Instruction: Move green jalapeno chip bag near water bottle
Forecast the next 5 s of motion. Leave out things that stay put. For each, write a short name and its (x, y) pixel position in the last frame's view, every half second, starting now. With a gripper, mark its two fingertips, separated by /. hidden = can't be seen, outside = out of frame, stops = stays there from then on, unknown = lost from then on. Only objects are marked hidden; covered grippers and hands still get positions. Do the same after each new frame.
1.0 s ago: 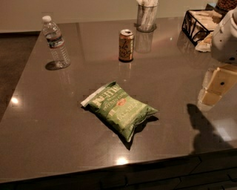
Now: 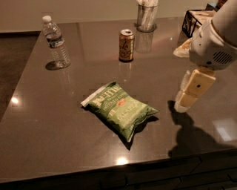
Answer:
green jalapeno chip bag: (118, 110) (118, 110) (118, 110) (117, 108) (116, 105) (113, 95) (107, 82) (95, 74) (81, 70) (75, 70) (75, 71)
robot gripper: (180, 110)/(174, 53) (150, 118)/(147, 65) (132, 125)/(131, 76) (129, 124)/(130, 87) (126, 123)/(128, 98) (124, 106)/(125, 98) (115, 88)/(116, 82) (101, 79)/(102, 73) (87, 73)/(88, 68) (80, 73)/(81, 68) (79, 73)/(80, 68)

